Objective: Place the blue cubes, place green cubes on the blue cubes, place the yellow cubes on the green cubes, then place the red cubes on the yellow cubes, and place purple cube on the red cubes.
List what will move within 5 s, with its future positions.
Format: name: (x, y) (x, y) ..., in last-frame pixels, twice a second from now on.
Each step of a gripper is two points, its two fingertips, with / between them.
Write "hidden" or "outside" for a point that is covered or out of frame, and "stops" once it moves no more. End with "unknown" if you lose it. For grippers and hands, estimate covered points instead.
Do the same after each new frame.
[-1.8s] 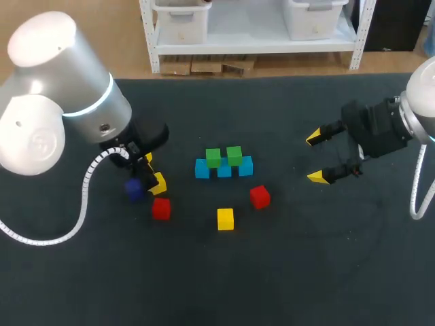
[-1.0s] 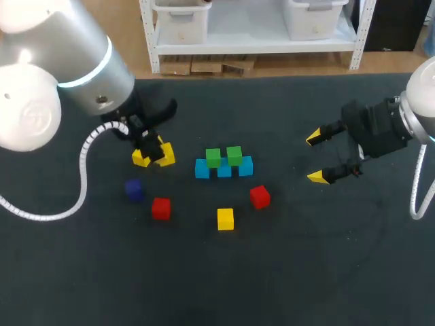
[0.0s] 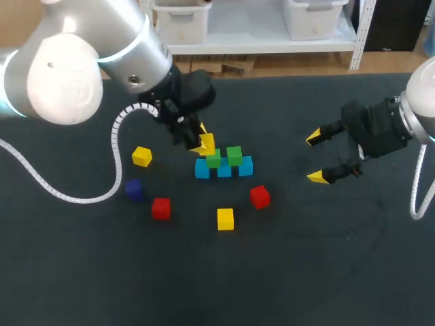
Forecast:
yellow cube: (207, 144) (220, 141) (224, 145) stops
robot's left gripper: (203, 136)/(203, 148) (216, 133)/(216, 143) (220, 137)/(220, 148) (217, 138)/(217, 148) (219, 139)/(219, 149) stops

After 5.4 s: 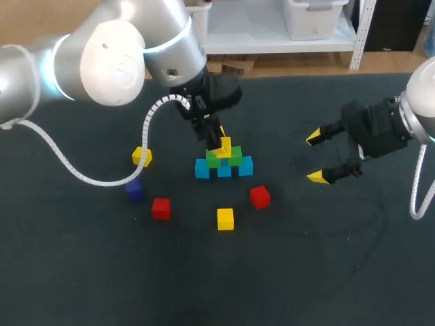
yellow cube: (142, 157) (142, 157) (142, 157) (142, 157) (142, 157) (142, 157) (142, 157) (145, 151) (165, 149) (186, 146) (196, 146)
robot's left gripper: (221, 138)/(221, 151) (217, 123)/(219, 151) (186, 126)/(182, 157) (155, 133)/(145, 164) (143, 139)/(131, 168) (145, 139)/(131, 167) (144, 147)/(137, 160) (144, 144)/(141, 154) (157, 129)/(158, 139) (182, 135)/(182, 146) (198, 140)/(198, 151)

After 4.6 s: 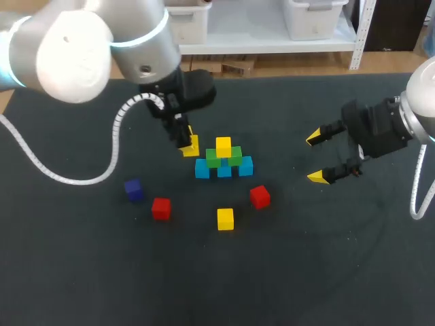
yellow cube: (190, 145) (198, 146) (205, 146) stops
robot's left gripper: (187, 137)/(188, 148) (200, 140)/(200, 151) (203, 138)/(203, 149) (204, 138)/(205, 148) (205, 137)/(206, 147) (206, 138)/(206, 148) stops

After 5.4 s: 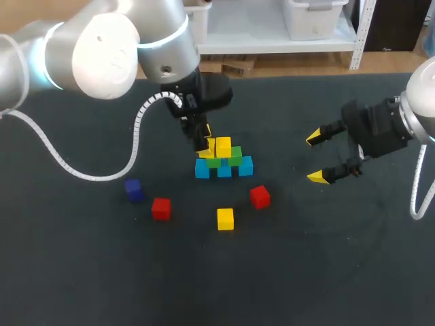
robot's left gripper: (206, 136)/(206, 152) (198, 124)/(197, 143) (184, 153)/(184, 153) (195, 154)/(195, 155) (196, 155)/(196, 155) (189, 151)/(189, 151) (155, 133)/(157, 153) (131, 131)/(131, 165) (127, 132)/(127, 165) stops
robot's right gripper: (311, 177)/(310, 144) (311, 177)/(310, 144) (311, 177)/(310, 144) (311, 177)/(310, 144) (311, 177)/(310, 144) (311, 177)/(310, 144) (311, 177)/(310, 144) (311, 177)/(310, 144) (310, 176)/(309, 142) (269, 194)/(260, 155) (240, 222)/(235, 182)

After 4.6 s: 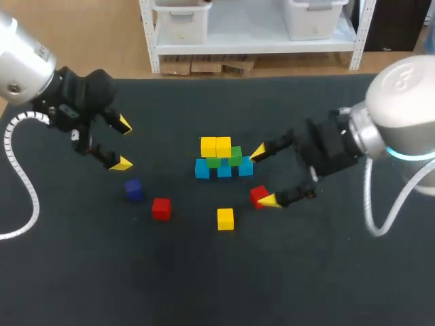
yellow cube: (226, 219) (226, 219) (226, 219) (225, 217) (229, 204) (251, 174) (254, 158) (249, 153) (244, 147) (240, 145) (238, 145)
robot's right gripper: (260, 201)/(252, 161) (238, 226)/(233, 187) (231, 234)/(227, 199) (230, 225)/(228, 212) (230, 212)/(228, 199) (258, 179)/(255, 167) (260, 161)/(258, 149) (255, 155)/(254, 143) (248, 148)/(247, 137) (244, 149)/(243, 138) (243, 149)/(242, 138)

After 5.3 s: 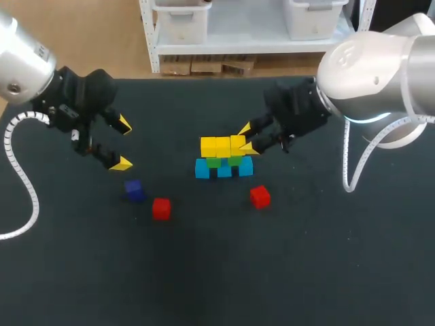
red cube: (260, 197) (260, 197) (260, 197) (260, 197) (260, 197) (259, 195) (258, 192) (259, 160) (251, 135) (237, 133) (233, 134)
robot's right gripper: (242, 149)/(241, 138) (243, 161)/(240, 130) (264, 161)/(256, 127) (294, 188)/(276, 152) (283, 210)/(262, 175) (270, 204)/(257, 185) (264, 200)/(257, 189) (267, 154)/(263, 142) (252, 139)/(250, 126) (239, 138)/(238, 127) (234, 136)/(233, 124)

